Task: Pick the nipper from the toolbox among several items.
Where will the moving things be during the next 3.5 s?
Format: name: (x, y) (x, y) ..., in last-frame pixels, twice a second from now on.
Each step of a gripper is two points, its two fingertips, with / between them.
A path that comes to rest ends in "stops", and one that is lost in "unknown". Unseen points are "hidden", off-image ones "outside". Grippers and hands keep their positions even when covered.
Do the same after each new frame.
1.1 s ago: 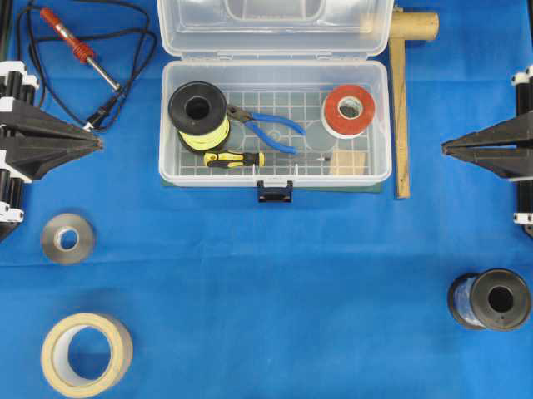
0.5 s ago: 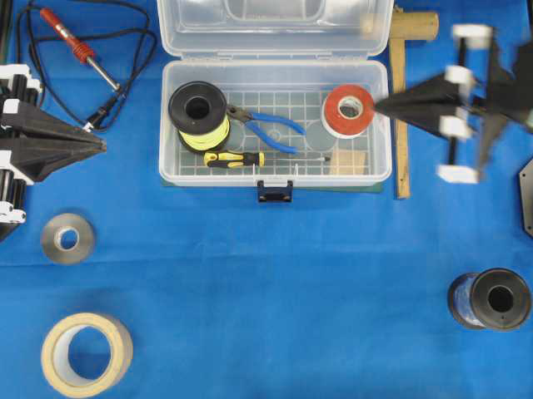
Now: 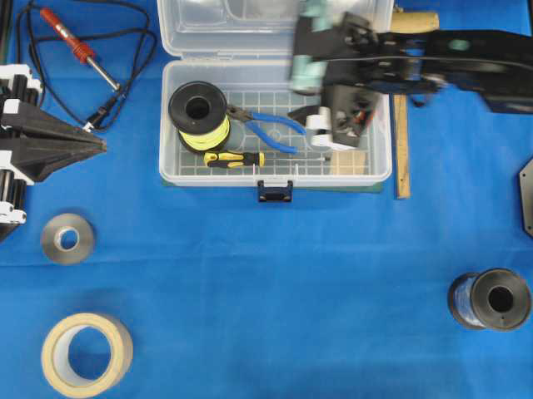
blue-handled nipper: (266, 127) (266, 127) (264, 126) (266, 99) (268, 223) (266, 272) (261, 277) (261, 277)
robot's right gripper: (287, 118)/(296, 75) (273, 133)/(280, 96) (274, 122)/(276, 111) (281, 96)/(284, 84) (290, 208)/(288, 193) (279, 273)/(278, 260) (277, 276)/(278, 259) (297, 266)/(298, 212)

